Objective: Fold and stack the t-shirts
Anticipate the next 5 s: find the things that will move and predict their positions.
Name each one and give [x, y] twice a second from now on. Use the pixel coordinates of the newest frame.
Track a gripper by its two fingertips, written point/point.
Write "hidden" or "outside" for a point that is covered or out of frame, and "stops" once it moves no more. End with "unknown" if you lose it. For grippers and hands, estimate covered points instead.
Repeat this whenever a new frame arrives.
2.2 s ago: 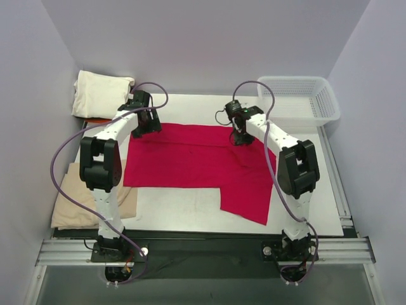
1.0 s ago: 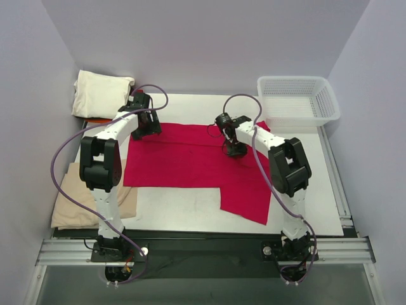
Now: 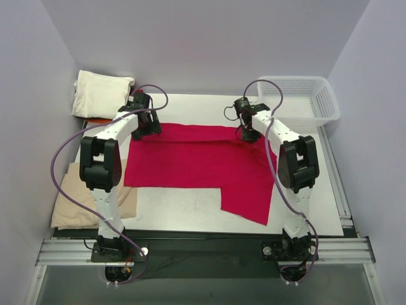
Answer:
robot's right gripper: [252, 143]/[252, 143] [249, 142]/[253, 142] [253, 136]/[257, 136] [242, 144]/[246, 144] [244, 151]/[249, 151] [244, 151]/[248, 151] [241, 157]/[245, 157] [250, 155]/[254, 155] [249, 142]/[253, 142] stops

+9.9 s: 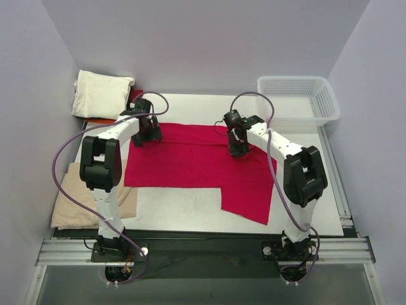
robot's left gripper: [143, 145]/[159, 140] [143, 148]/[159, 143] [156, 146]/[173, 143] [174, 148]/[190, 147] [175, 145]/[191, 144] [175, 145]/[192, 144] [171, 149]/[188, 149] [169, 150]/[186, 150] [168, 150]/[185, 150] [162, 144]/[179, 142] [147, 136]/[163, 132]
robot's right gripper: [236, 158]/[236, 158] [239, 165]/[247, 165] [260, 164]/[265, 165] [262, 162]/[266, 163] [261, 159]/[265, 160] [263, 160]/[263, 160] [268, 161]/[268, 161] [273, 164]/[273, 164] [270, 168]/[277, 169] [259, 147]/[267, 149] [243, 145]/[252, 146]

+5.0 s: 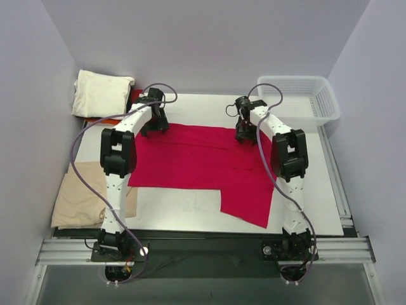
robot's left gripper: [147, 136]/[163, 132] [145, 136]/[160, 131] [146, 135]/[161, 130] [153, 135]/[169, 131] [157, 143]/[173, 139] [157, 142]/[173, 138] [156, 142]/[173, 139] [156, 143]/[173, 139] [157, 143]/[173, 139] [169, 143]/[185, 140] [204, 141]/[220, 143]
robot's right gripper: [243, 145]/[252, 146] [240, 139]/[249, 141] [243, 132]/[252, 134] [239, 145]/[247, 145] [235, 156]/[239, 156] [232, 161]/[235, 161] [233, 163]/[233, 163] [227, 165]/[227, 165] [228, 170]/[233, 169] [258, 157]/[264, 158] [256, 157]/[261, 158]

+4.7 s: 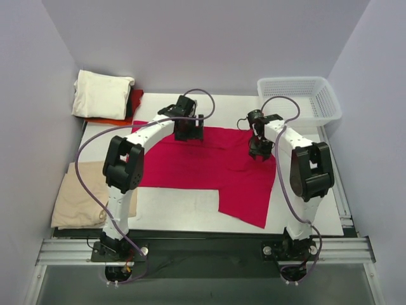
robot's left gripper: [187, 140]/[203, 139] [205, 144]/[221, 146] [204, 145]/[220, 147] [205, 144]/[221, 147] [206, 144]/[222, 147] [206, 145]/[222, 148] [205, 145]/[221, 148] [204, 146]/[220, 149] [204, 146]/[220, 149] [203, 148]/[219, 151] [184, 149]/[201, 151]
robot's right gripper: [257, 160]/[262, 161] [254, 156]/[259, 157] [252, 146]/[258, 147] [266, 143]/[272, 145] [267, 169]/[270, 170] [268, 160]/[271, 161] [266, 160]/[269, 162] [267, 160]/[267, 160] [269, 160]/[269, 160] [269, 172]/[274, 174] [253, 154]/[261, 156]

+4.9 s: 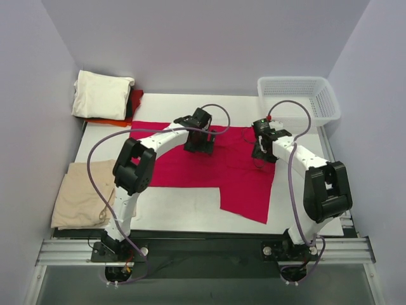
robot's left gripper: [194, 151]/[210, 153] [159, 155]/[177, 154] [148, 160]/[165, 157] [134, 164]/[153, 160] [112, 184]/[126, 178] [116, 193]/[125, 188] [117, 189]/[125, 184] [117, 187]/[125, 182] [119, 183]/[123, 181] [119, 174]/[119, 174] [119, 165]/[119, 165]
robot's right gripper: [260, 159]/[268, 162] [240, 161]/[247, 162] [231, 164]/[237, 165] [237, 164]/[245, 165] [243, 175]/[250, 176] [242, 177]/[250, 177] [242, 177]/[250, 177] [240, 174]/[247, 174] [239, 174]/[246, 175] [243, 175]/[250, 176] [258, 197]/[267, 198]

